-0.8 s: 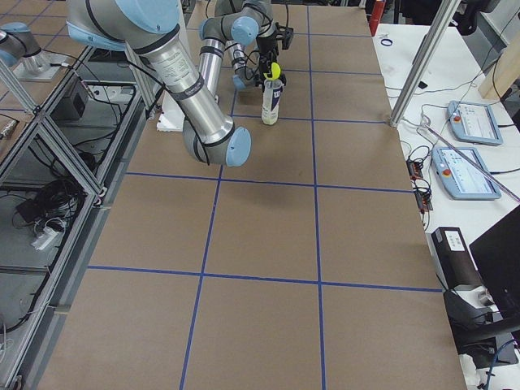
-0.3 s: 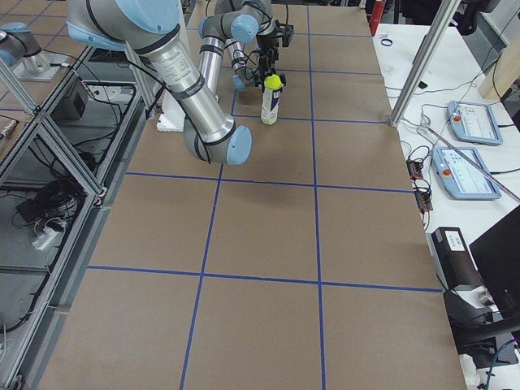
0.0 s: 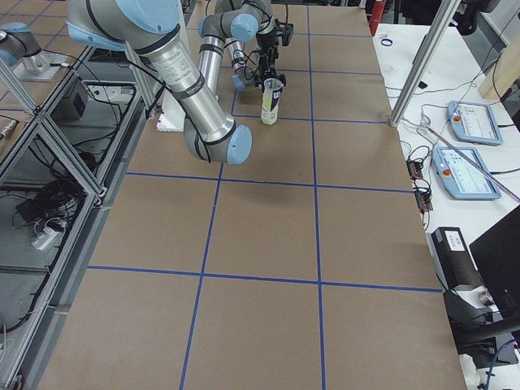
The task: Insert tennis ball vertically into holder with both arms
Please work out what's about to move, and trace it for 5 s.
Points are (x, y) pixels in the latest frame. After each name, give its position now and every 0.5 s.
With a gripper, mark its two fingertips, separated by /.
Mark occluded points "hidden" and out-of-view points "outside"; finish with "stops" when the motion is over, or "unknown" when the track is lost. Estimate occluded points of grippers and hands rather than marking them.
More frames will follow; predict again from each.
robot's left gripper: (280, 93)/(264, 94) (280, 93)/(263, 94) (281, 91)/(262, 92) (280, 87)/(261, 88) (281, 79)/(261, 78) (291, 71)/(271, 71) (313, 56)/(294, 58) (334, 32)/(319, 37) (337, 12)/(329, 17) (345, 3)/(340, 10) outside
robot's right gripper: (275, 60)/(270, 75) (275, 59)/(270, 74) (281, 64)/(276, 79) (283, 66)/(279, 81) (290, 70)/(287, 85) (312, 93)/(312, 109) (336, 134)/(341, 153) (339, 174)/(347, 197) (337, 186)/(345, 209) (337, 189)/(344, 212) (336, 190)/(344, 214)

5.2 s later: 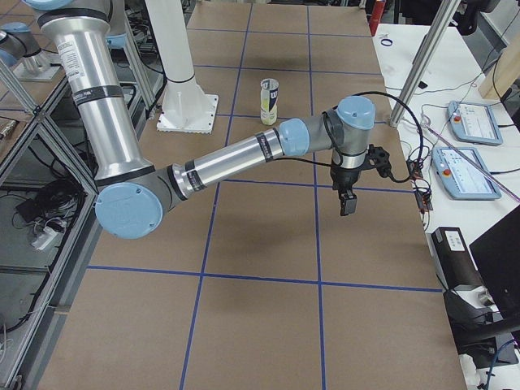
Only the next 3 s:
robot's right gripper: (336, 190)/(344, 214) (334, 192)/(341, 216) (329, 196)/(335, 220) (326, 201)/(331, 225) (322, 206)/(326, 231) (305, 225)/(306, 251) (286, 246)/(282, 274)

